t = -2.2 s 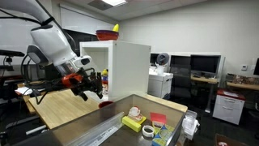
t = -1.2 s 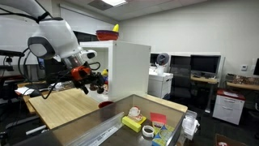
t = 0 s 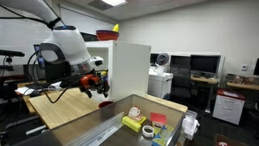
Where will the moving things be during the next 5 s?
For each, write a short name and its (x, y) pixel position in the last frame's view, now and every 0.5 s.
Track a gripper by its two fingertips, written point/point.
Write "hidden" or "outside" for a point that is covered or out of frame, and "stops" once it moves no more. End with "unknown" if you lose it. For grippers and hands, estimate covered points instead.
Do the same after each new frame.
red cup: (106, 109) (106, 109) (106, 109) (106, 109) (106, 109) (106, 109) (105, 108) (103, 108) (100, 107) (96, 106) (93, 105)
gripper: (106, 97)/(91, 97) (105, 101)/(91, 101) (104, 105)/(90, 103) (107, 106)/(93, 104) (109, 107)/(95, 105) (105, 109)/(99, 108) (102, 110)/(101, 109) (101, 109)/(100, 109) (96, 108)/(95, 108) (91, 106)/(90, 106) (87, 105)/(86, 105)

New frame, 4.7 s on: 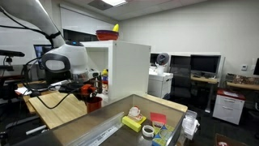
red cup: (94, 105) (92, 105) (93, 101) (95, 97) (98, 93) (101, 89) (101, 89) (102, 89) (103, 90) stops
gripper: (89, 105)/(87, 105) (87, 105)/(85, 105) (88, 100)/(87, 100) (89, 98)/(88, 98) (92, 94)/(91, 94) (95, 90)/(94, 90) (95, 90)/(94, 91) (96, 91)/(95, 91) (98, 91)/(97, 91) stops

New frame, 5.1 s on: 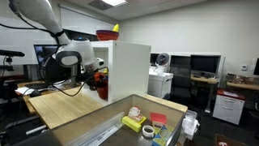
gripper: (99, 90)/(98, 90) (100, 90)/(99, 90) (100, 90)/(99, 90) (105, 86)/(99, 86) (109, 84)/(98, 85) (108, 85)/(96, 86) (107, 85)/(96, 86) (104, 85)/(93, 87) (101, 86)/(89, 88) (101, 84)/(89, 88) (98, 86)/(87, 89)

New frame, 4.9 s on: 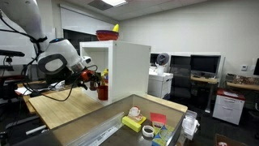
gripper: (99, 85)/(87, 89) (96, 86)/(85, 90) (93, 88)/(83, 91) (95, 92)/(90, 93) (94, 92)/(94, 92) (92, 91)/(92, 91) (92, 90)/(91, 90) (93, 91)/(90, 91) stops

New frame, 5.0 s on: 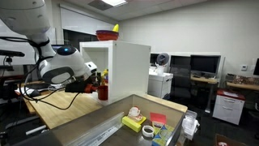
gripper: (95, 90)/(88, 90) (103, 95)/(90, 94) (105, 95)/(91, 95) (104, 96)/(90, 95) (103, 95)/(89, 94) (103, 95)/(89, 94) stops

